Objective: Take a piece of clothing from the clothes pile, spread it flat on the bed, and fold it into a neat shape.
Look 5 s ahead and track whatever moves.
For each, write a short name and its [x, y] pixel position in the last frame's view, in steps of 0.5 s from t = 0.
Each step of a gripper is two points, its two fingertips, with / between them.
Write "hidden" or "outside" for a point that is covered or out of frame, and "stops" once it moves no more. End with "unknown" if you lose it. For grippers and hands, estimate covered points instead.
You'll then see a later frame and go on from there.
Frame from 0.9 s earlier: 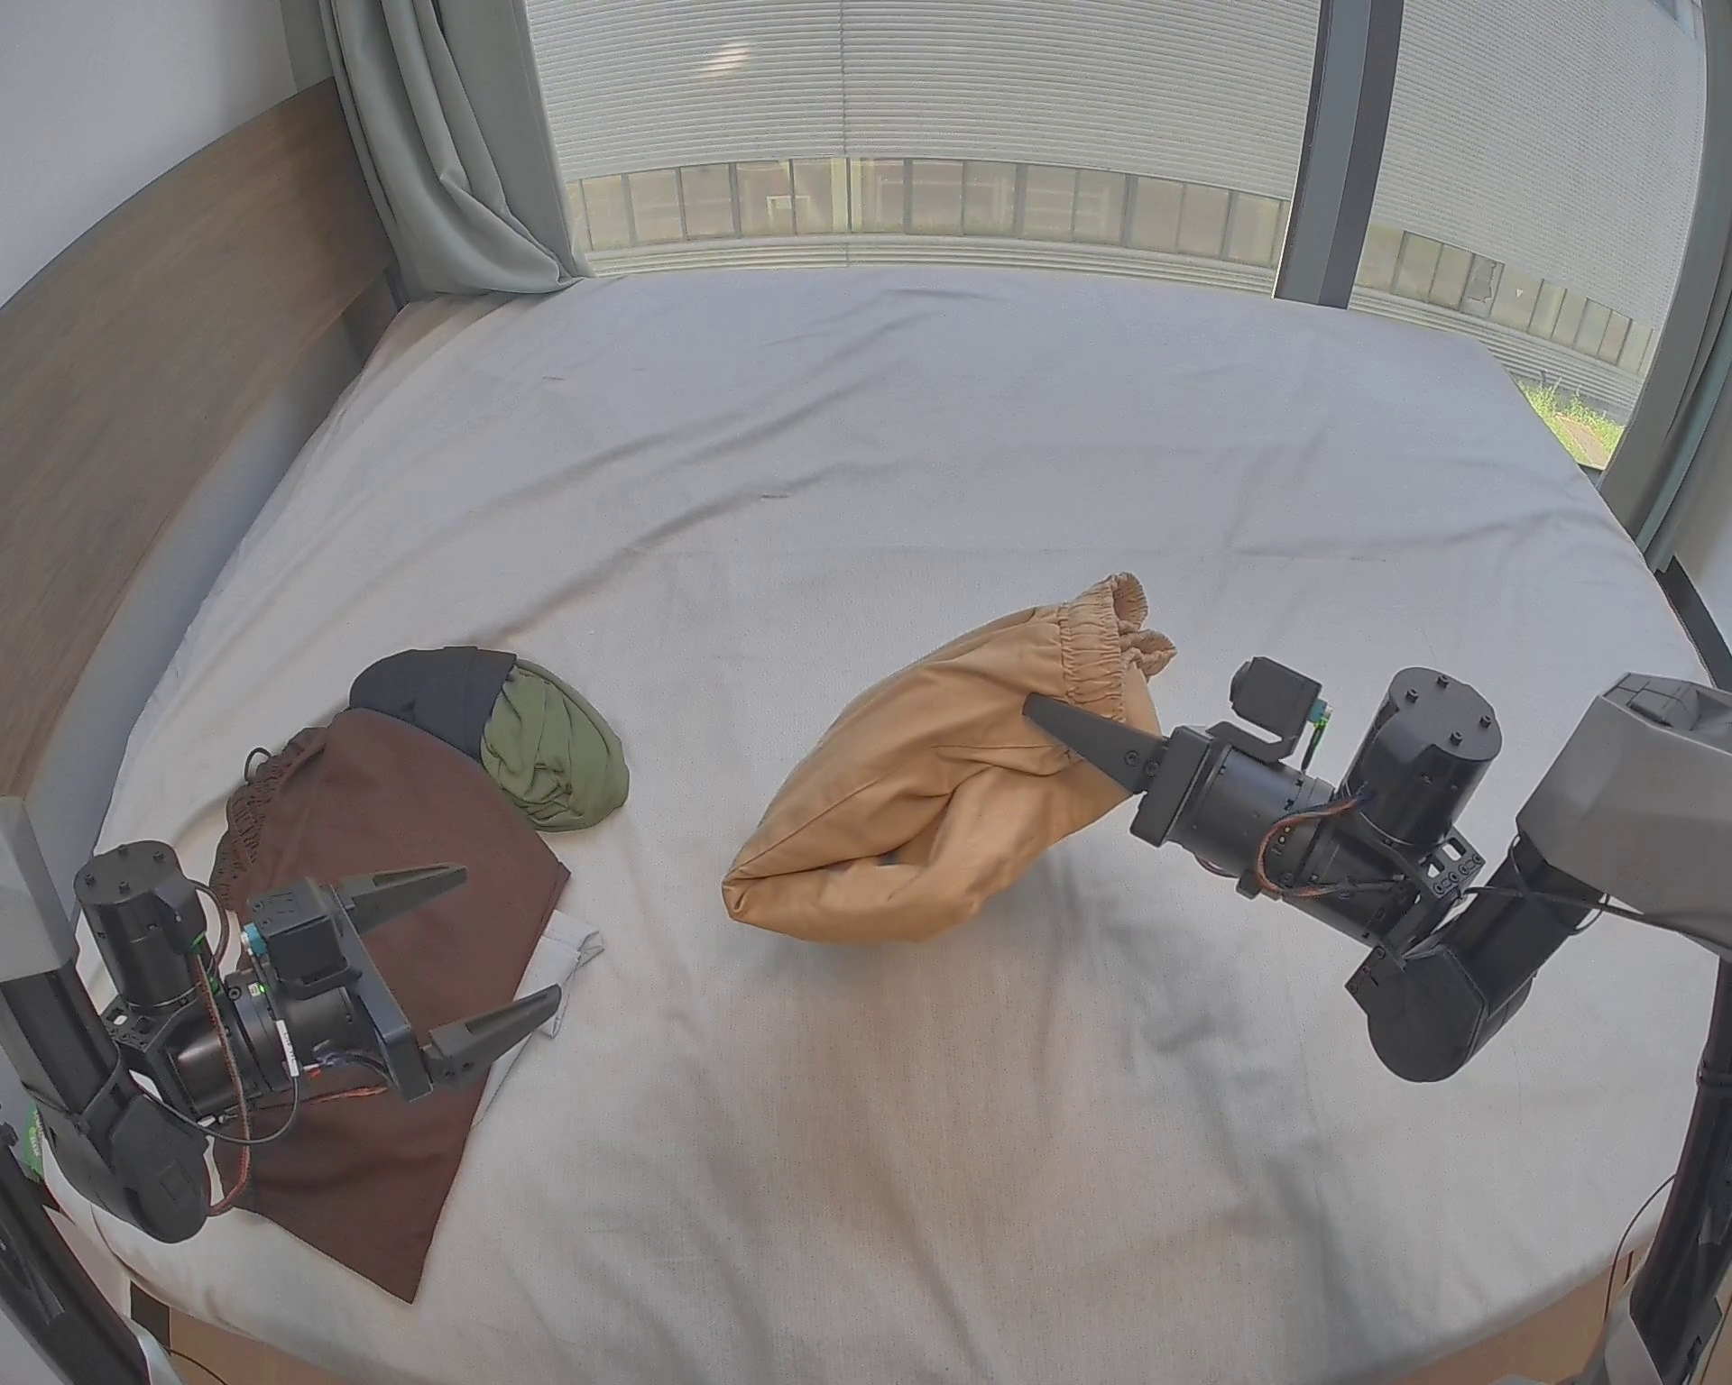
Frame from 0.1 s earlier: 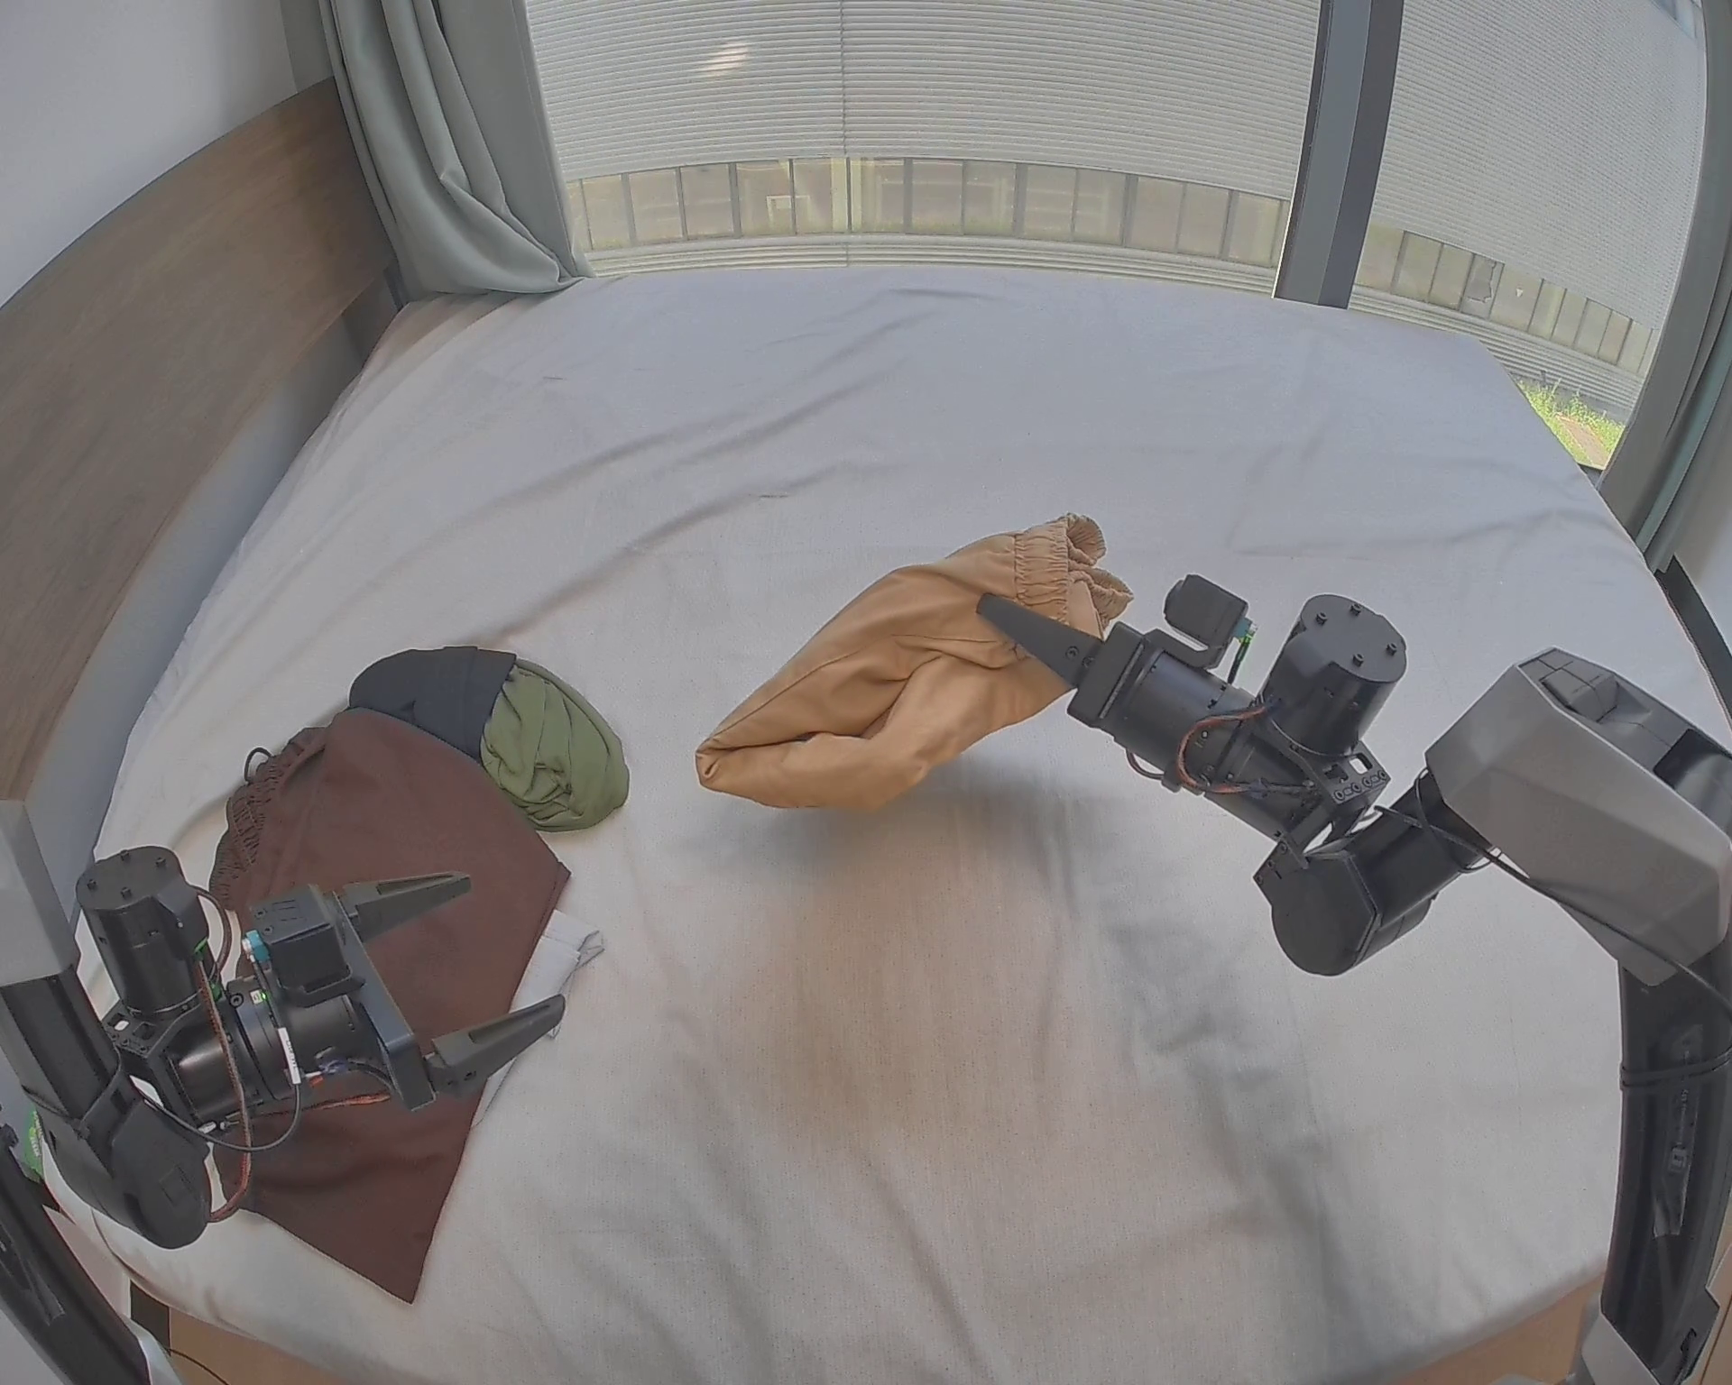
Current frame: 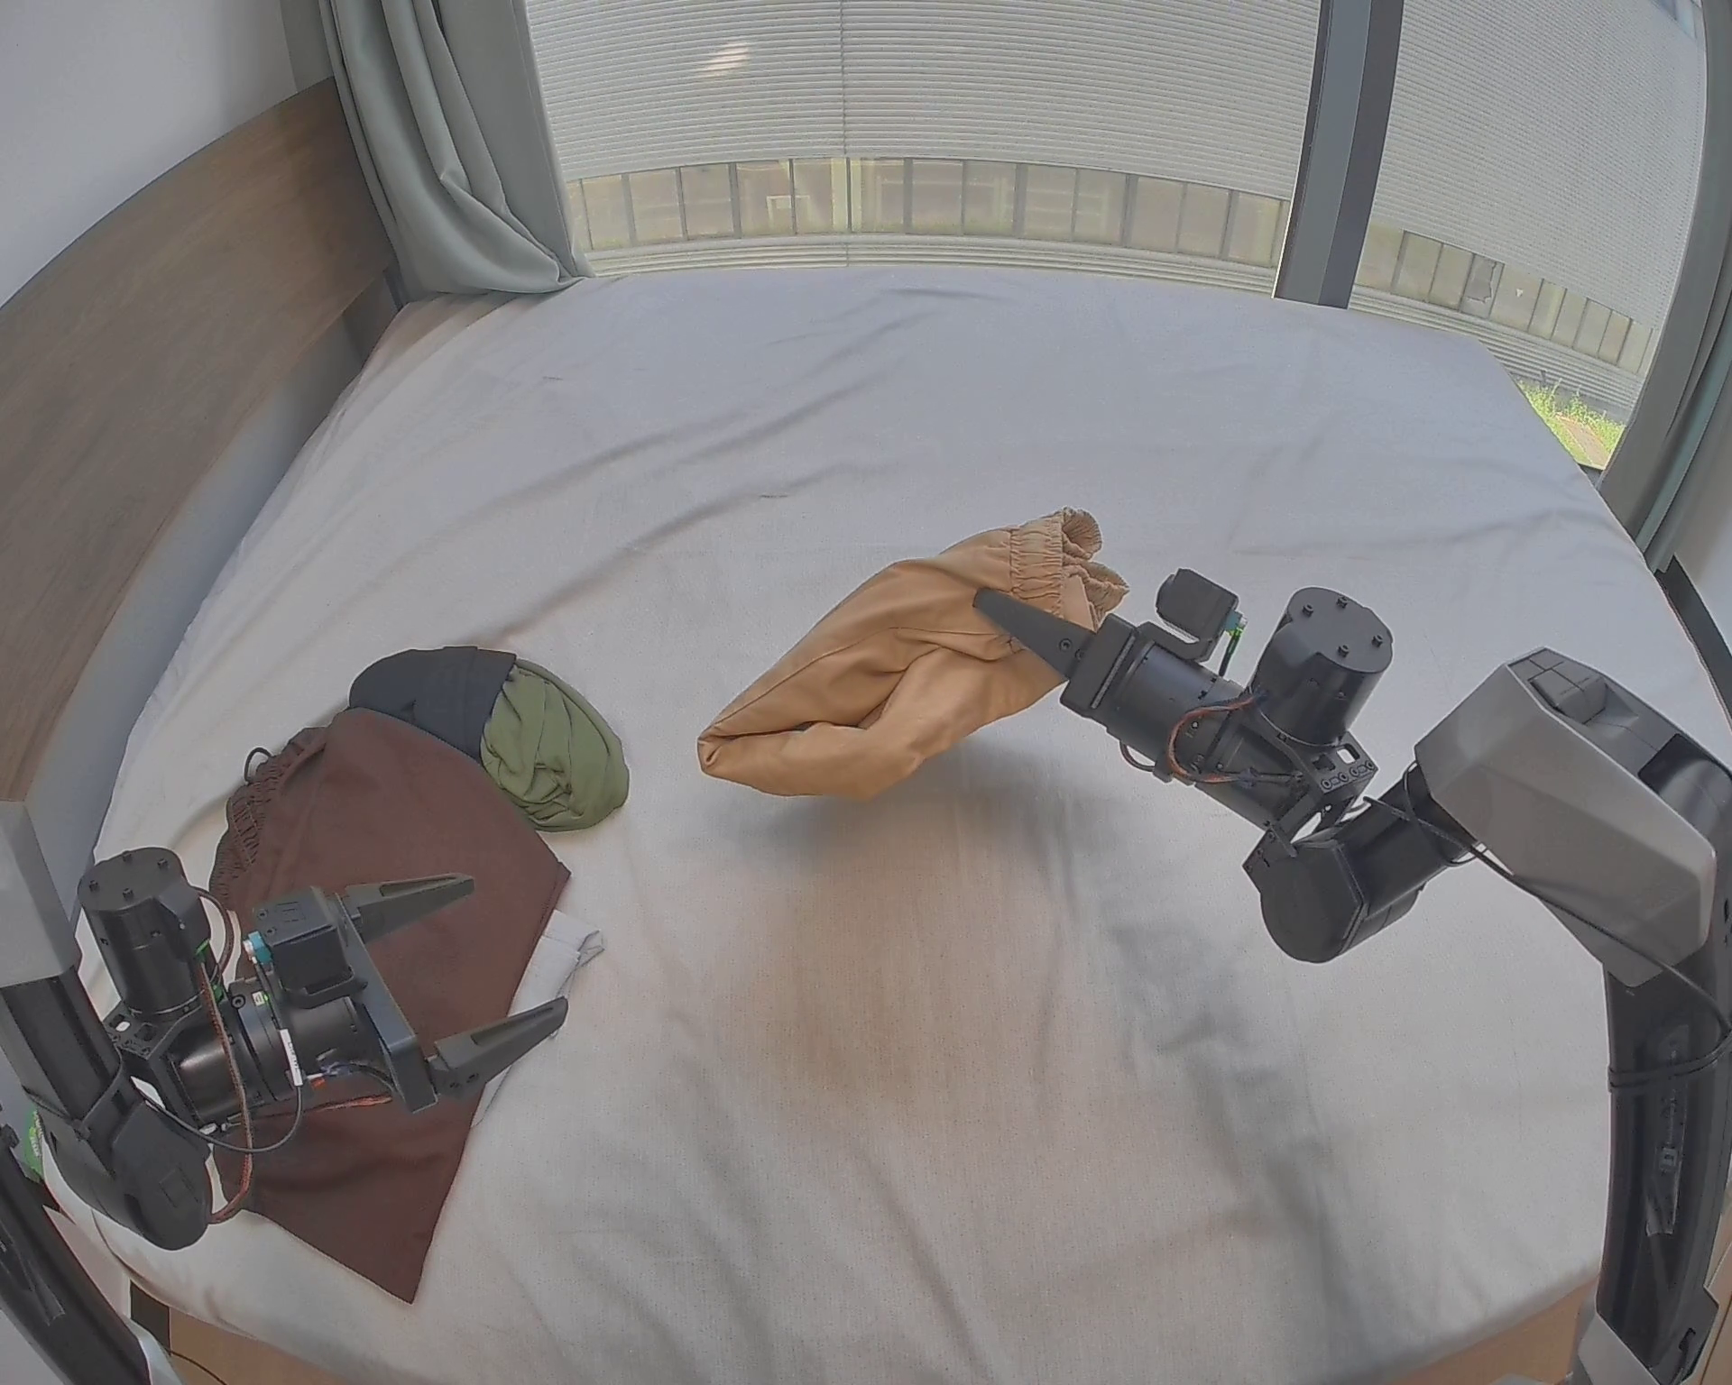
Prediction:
tan shorts: [909, 657] [907, 638] [906, 613] [916, 662] [927, 711] [931, 735] stops
robot's right gripper: [982, 593]/[989, 597] [968, 580]/[976, 584] [970, 512]/[978, 518] [952, 612]/[960, 616] [1020, 723]/[1028, 726] [1013, 771]/[1031, 777] [1064, 722]/[1114, 747] [1050, 632]/[1102, 662] [992, 686]/[1050, 706] [986, 741]/[1047, 754] [1008, 678]/[1073, 689]

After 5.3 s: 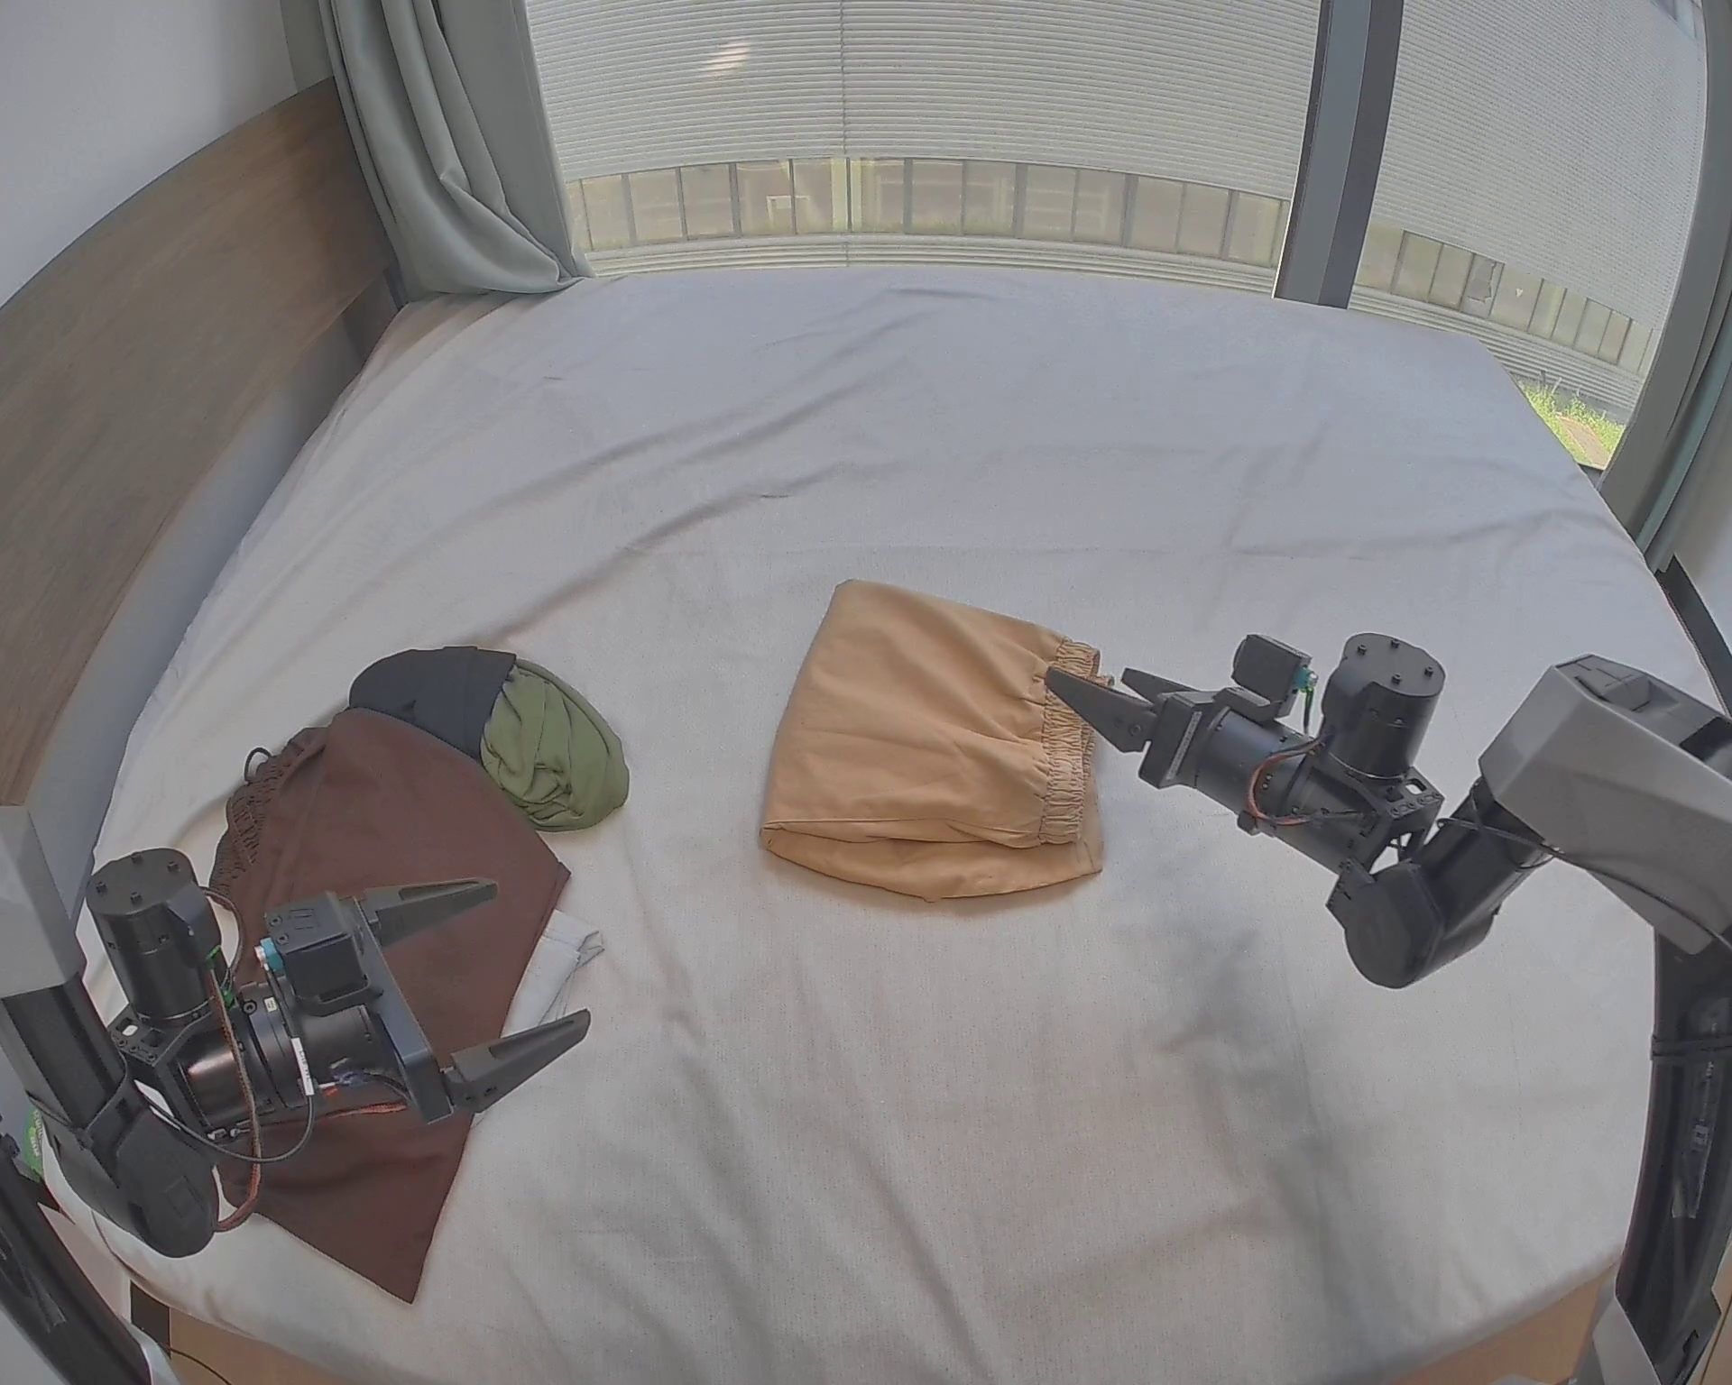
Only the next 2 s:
robot's left gripper: [496, 894]/[583, 1019] [508, 902]/[595, 1045] [487, 901]/[578, 1107] [322, 836]/[443, 1075] [226, 1041]/[353, 1239]
robot's right gripper: [1056, 674]/[1132, 672] [1257, 659]/[1348, 627] [1473, 666]/[1551, 625] [1659, 757]/[1707, 682] [1657, 1118]/[1698, 978]

